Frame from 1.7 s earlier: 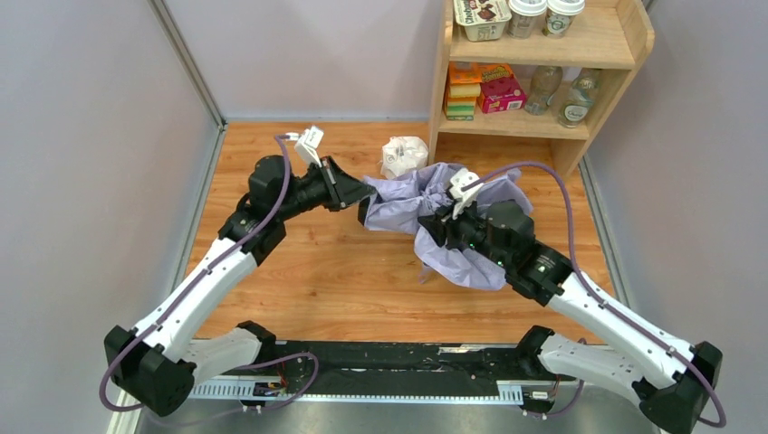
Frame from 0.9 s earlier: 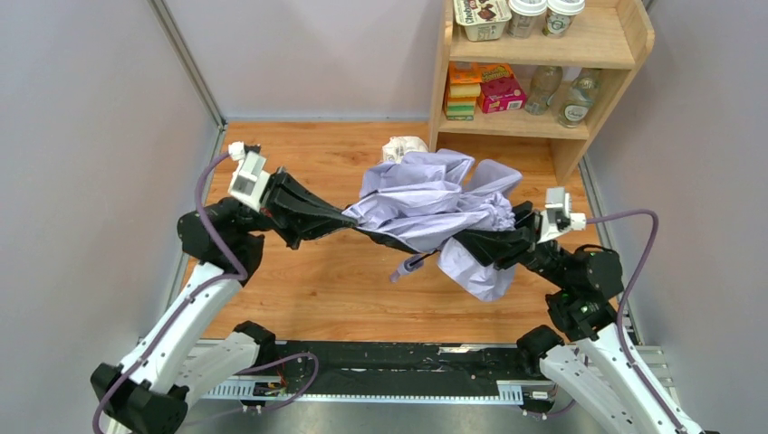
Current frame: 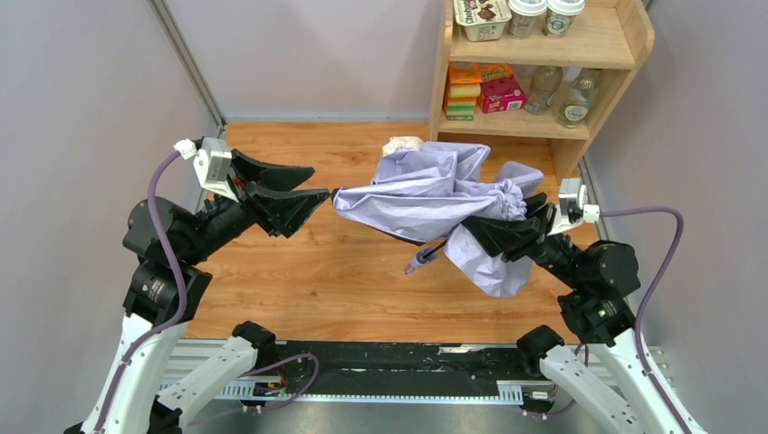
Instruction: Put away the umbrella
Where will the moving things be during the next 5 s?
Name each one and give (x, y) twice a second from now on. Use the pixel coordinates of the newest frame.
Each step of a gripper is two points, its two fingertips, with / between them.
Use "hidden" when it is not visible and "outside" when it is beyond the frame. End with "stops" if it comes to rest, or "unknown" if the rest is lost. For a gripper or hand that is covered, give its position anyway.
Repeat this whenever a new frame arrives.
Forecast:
lavender folding umbrella: (442, 209) (428, 202) (414, 196) (405, 205) (402, 241) (403, 270) stops
robot's left gripper: (315, 167)/(330, 187) (287, 182)/(299, 183) (232, 238)/(245, 232) (245, 253)/(255, 248) (267, 268)/(277, 264) (318, 286)/(324, 280) (334, 287)/(340, 274) (350, 286)/(357, 270) (350, 290)/(361, 271) (368, 280)/(371, 274) (367, 277)/(370, 272)
robot's right gripper: (461, 214)/(466, 203) (437, 188)/(447, 181) (375, 166)/(379, 158) (386, 253)/(384, 245) (388, 293)/(387, 284) (384, 301)/(385, 294) (382, 310)/(383, 305) (376, 305)/(378, 300) (374, 301)/(376, 296) (375, 297)/(378, 292) (372, 294)/(382, 275)

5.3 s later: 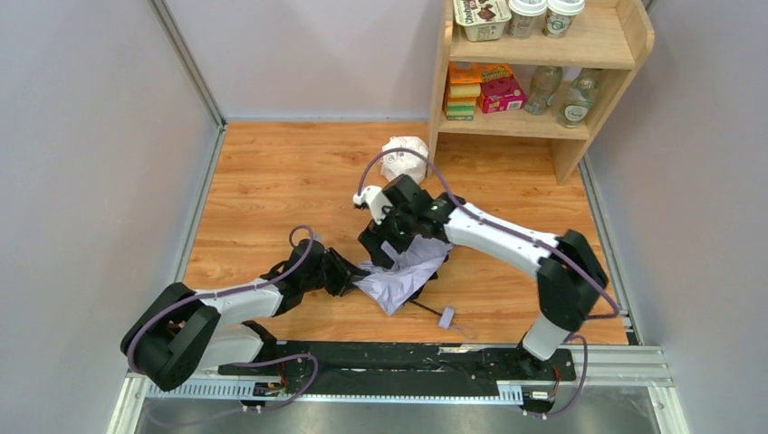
lavender folding umbrella: (406, 273) (409, 268) (410, 263) (398, 262) (389, 263) (389, 263) (392, 264) (397, 265) (400, 264) (399, 267) (395, 269)
robot's left gripper: (365, 281)/(368, 275) (366, 289)/(370, 283) (361, 289)/(365, 283) (339, 282)/(351, 265) (329, 274)/(339, 256) (342, 288)/(350, 265) (359, 279)/(365, 264) (361, 274)/(361, 274) (359, 277)/(361, 274) (358, 282)/(360, 278) (355, 285)/(358, 282)
robot's right gripper: (375, 263)/(392, 236) (375, 300)/(389, 266) (369, 295)/(375, 281) (360, 288)/(364, 280) (361, 281)/(365, 278) (362, 278)/(365, 277) (362, 278)/(365, 276) (365, 274)/(378, 265) (394, 267)/(422, 251) (439, 247)/(458, 259) (426, 234)/(426, 234)

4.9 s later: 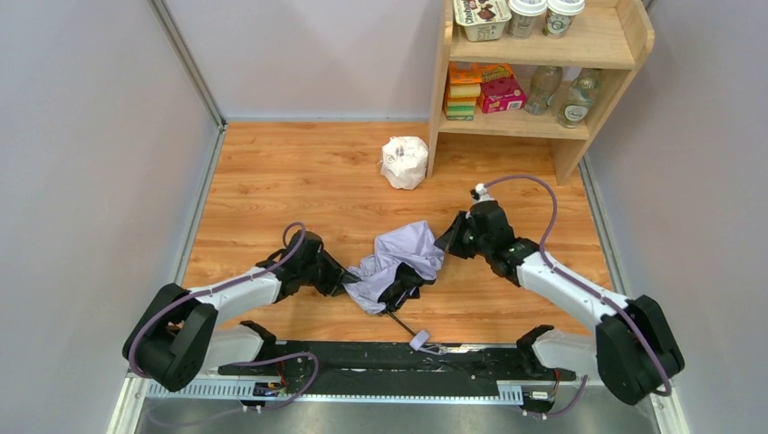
lavender folding umbrella: (396, 269) (393, 271) (392, 271) (391, 272) (391, 272) (391, 271) (388, 266) (379, 254) (374, 245) stops
robot's left gripper: (355, 286)/(358, 282) (355, 285)/(358, 282) (354, 286)/(356, 282) (353, 287)/(356, 284) (352, 288)/(355, 284) (352, 290)/(355, 286) (349, 288)/(352, 284) (322, 272)/(332, 252) (331, 277)/(340, 257) (335, 274)/(343, 252) (334, 264)/(343, 245)
robot's right gripper: (435, 242)/(435, 242) (402, 216)/(402, 216) (406, 212)/(406, 212) (424, 193)/(445, 191) (393, 261)/(422, 238) (362, 315)/(373, 281) (362, 292)/(364, 289) (361, 275)/(364, 271) (355, 270)/(356, 268) stops

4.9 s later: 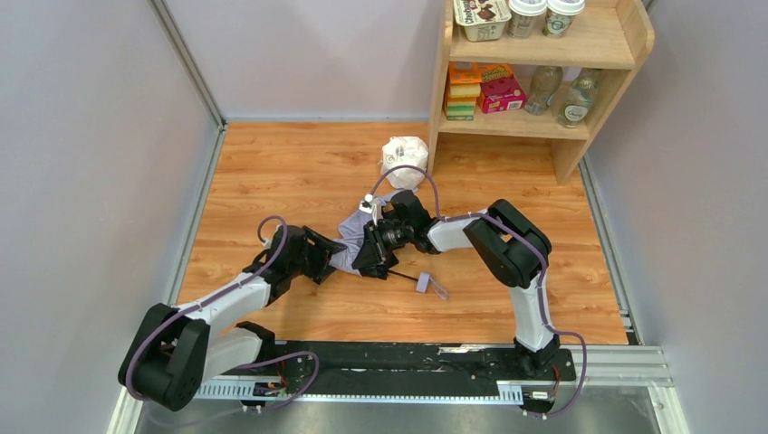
robot's left gripper: (335, 264)/(344, 245) (336, 260)/(345, 238) (340, 268)/(352, 245) (336, 277)/(348, 253) (348, 263)/(349, 262) (355, 266)/(357, 264) (356, 267)/(359, 263) (357, 267)/(360, 262) (329, 252)/(343, 233) (335, 267)/(345, 246) (351, 268)/(358, 245)
robot's right gripper: (355, 268)/(357, 266) (355, 268)/(357, 266) (356, 269)/(358, 267) (356, 270)/(358, 268) (356, 269)/(359, 267) (363, 278)/(384, 260) (362, 288)/(379, 258) (366, 268)/(372, 260) stops

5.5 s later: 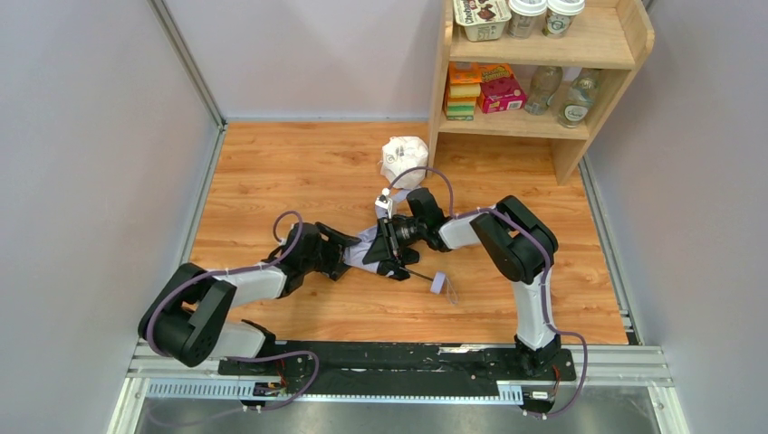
lavender folding umbrella: (384, 251) (390, 254) (394, 262) (394, 264) (393, 265) (387, 261) (382, 258) (377, 255) (379, 255) stops
robot's left gripper: (352, 262)/(359, 240) (363, 253)/(364, 249) (367, 262)/(370, 254) (365, 268)/(369, 260) (363, 269)/(367, 261) (324, 265)/(334, 243) (334, 270)/(343, 249) (345, 271)/(354, 249) (353, 263)/(358, 251) (362, 260)/(366, 252) (363, 264)/(368, 256)
robot's right gripper: (365, 264)/(368, 263) (369, 261)/(373, 260) (366, 272)/(387, 260) (368, 286)/(387, 257) (379, 278)/(385, 271) (364, 268)/(370, 260) (356, 268)/(360, 264) (355, 268)/(359, 264) (356, 267)/(360, 263) (362, 261)/(367, 258) (361, 277)/(384, 251)

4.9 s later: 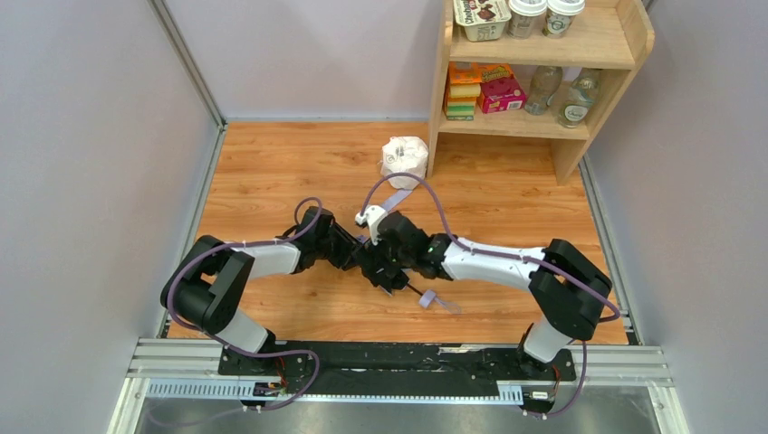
robot's left gripper: (362, 264)/(367, 255) (363, 265)/(368, 256) (350, 264)/(358, 251) (321, 259)/(336, 239) (335, 266)/(346, 245) (340, 262)/(351, 240) (354, 252)/(356, 248) (360, 256)/(365, 248) (360, 260)/(365, 252) (360, 264)/(366, 255) (348, 266)/(363, 247)
robot's right gripper: (363, 274)/(386, 250) (367, 268)/(378, 253) (361, 267)/(367, 260) (354, 264)/(359, 260) (355, 263)/(359, 260) (355, 263)/(359, 260) (360, 257)/(365, 254) (364, 257)/(377, 250) (364, 271)/(384, 243) (365, 262)/(375, 248) (364, 264)/(369, 259)

